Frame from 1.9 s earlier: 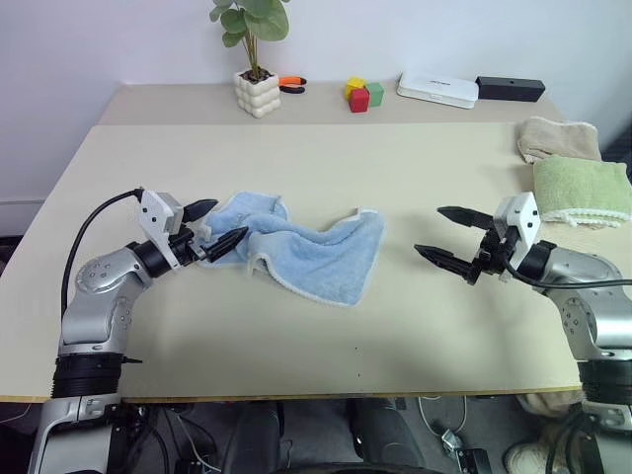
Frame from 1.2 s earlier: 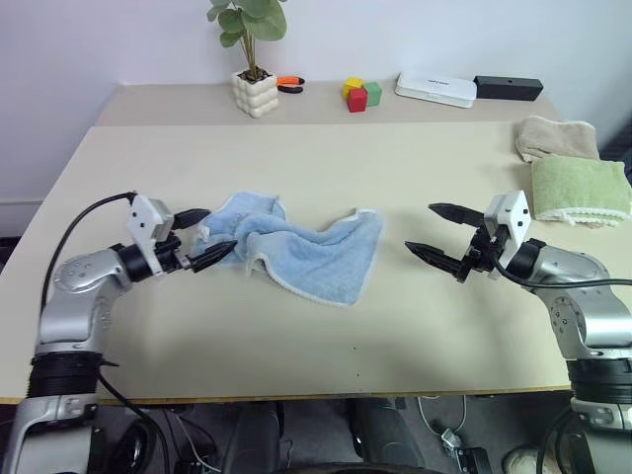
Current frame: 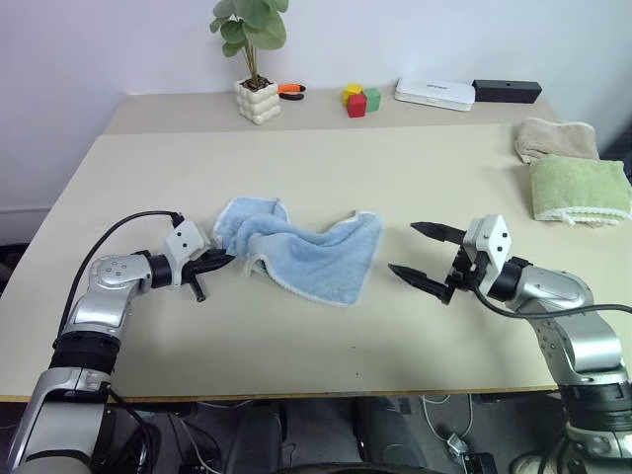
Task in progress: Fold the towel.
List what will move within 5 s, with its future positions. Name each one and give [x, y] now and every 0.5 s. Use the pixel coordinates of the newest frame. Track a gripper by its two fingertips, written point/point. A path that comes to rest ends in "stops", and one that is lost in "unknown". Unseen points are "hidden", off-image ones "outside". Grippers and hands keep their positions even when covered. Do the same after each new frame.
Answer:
light blue towel: [298, 249] [294, 249] [293, 247] [300, 258] [293, 163] [294, 142] [301, 201] [307, 248] [312, 262] [314, 252] [315, 247]
left gripper: [229, 252]/[236, 257] [216, 236]/[222, 241] [218, 239]/[224, 243] [203, 254]/[209, 258] [174, 126]/[179, 130] [171, 140]/[176, 144] [180, 222]/[185, 228] [183, 283]/[189, 290] [187, 289]/[193, 295] [197, 253]/[202, 258] [205, 230]/[214, 239]
right gripper: [410, 224]/[387, 265] [355, 263]/[347, 311] [340, 278]/[337, 295] [406, 275]/[402, 285] [416, 142]/[412, 147] [416, 138]/[411, 142] [430, 216]/[425, 222] [448, 272]/[443, 280] [453, 277]/[447, 287] [442, 244]/[435, 252] [433, 223]/[425, 235]

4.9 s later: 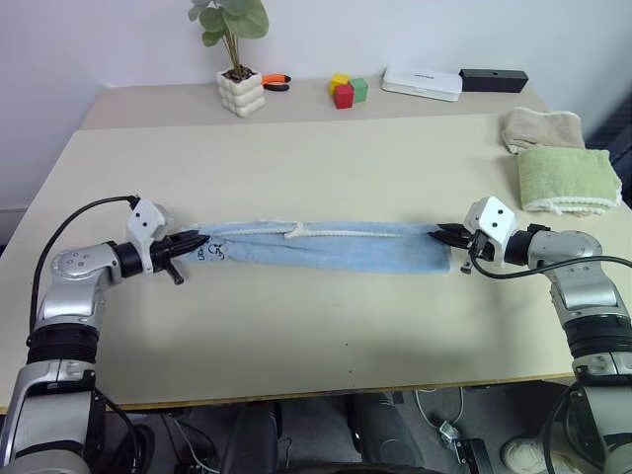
left gripper: [205, 233]/[210, 237] [202, 220]/[228, 248] [174, 200]/[205, 220] [179, 205]/[209, 226] [193, 210]/[222, 231] [210, 216]/[238, 236] [238, 198]/[252, 208] [236, 204]/[240, 207] [218, 212]/[225, 219] [228, 200]/[242, 220] [241, 198]/[257, 230]
right gripper: [433, 226]/[428, 233] [433, 208]/[414, 244] [450, 181]/[423, 214] [427, 202]/[404, 236] [441, 225]/[414, 252] [464, 249]/[432, 266] [421, 224]/[404, 232] [409, 216]/[405, 220] [437, 232]/[434, 237] [450, 247]/[449, 256] [449, 269]/[452, 278]

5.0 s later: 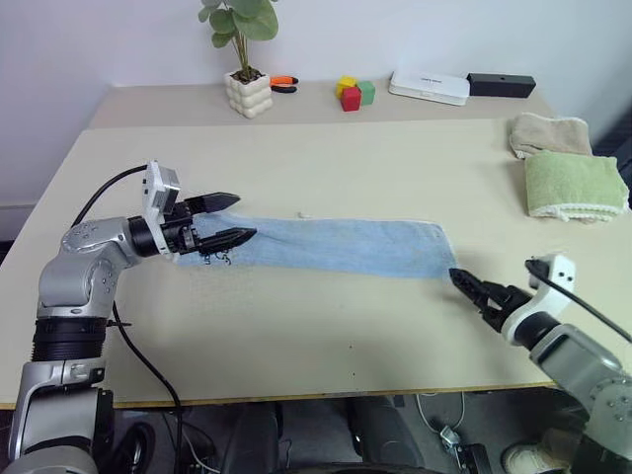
left gripper: [241, 198]/[257, 230] [241, 201]/[259, 235] [242, 204]/[261, 239] [241, 207]/[260, 242] [240, 212]/[260, 248] [238, 213]/[259, 249] [237, 203]/[259, 239] [238, 220]/[261, 250] [229, 250]/[255, 266] [225, 268]/[240, 270] [246, 254]/[253, 253]
right gripper: [449, 269]/[452, 278] [436, 260]/[438, 268] [423, 251]/[424, 257] [396, 248]/[394, 254] [358, 247]/[352, 254] [327, 247]/[316, 258] [340, 178]/[308, 204] [333, 219]/[320, 230] [366, 212]/[350, 234] [395, 198]/[374, 234] [410, 200]/[390, 237]

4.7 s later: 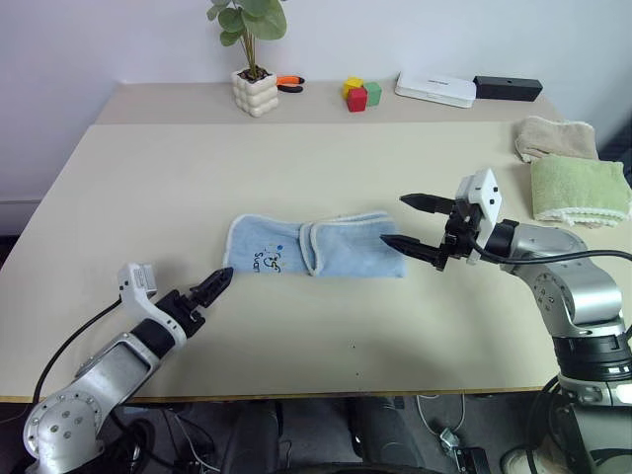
light blue towel: [316, 246] [327, 241] [339, 237] [354, 234] [363, 238] [367, 240] [367, 240] [367, 240] [367, 240] [363, 247] [360, 246]
left gripper: [226, 270]/[233, 268] [260, 244]/[266, 243] [293, 218]/[299, 219] [344, 212]/[349, 214] [377, 238]/[397, 255] [380, 243]/[408, 268] [297, 195]/[325, 214] [320, 194]/[325, 198] [344, 188]/[349, 190] [350, 214]/[355, 216] [316, 210]/[333, 212]
right gripper: [399, 199]/[379, 236] [418, 201]/[396, 238] [436, 203]/[414, 240] [455, 202]/[431, 237] [469, 194]/[438, 226] [459, 185]/[427, 213] [396, 180]/[376, 199] [372, 182]/[368, 187] [375, 186]/[370, 190] [378, 217]/[374, 221] [410, 211]/[397, 216]

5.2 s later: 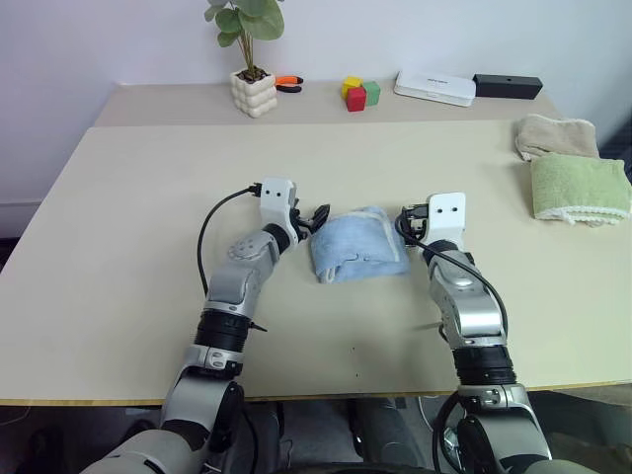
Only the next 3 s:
light blue towel: [358, 245] [357, 245] [353, 246] [347, 248] [404, 241] [517, 237] [513, 254]
left gripper: [299, 199]/[330, 205] [278, 185]/[306, 208] [268, 185]/[293, 220] [274, 204]/[295, 244] [288, 205]/[306, 246] [310, 196]/[326, 236] [314, 205]/[324, 247]
right gripper: [425, 204]/[402, 209] [416, 193]/[388, 198] [400, 200]/[376, 205] [372, 237]/[368, 242] [419, 244]/[420, 249] [529, 239]/[527, 245] [518, 255]/[519, 262]

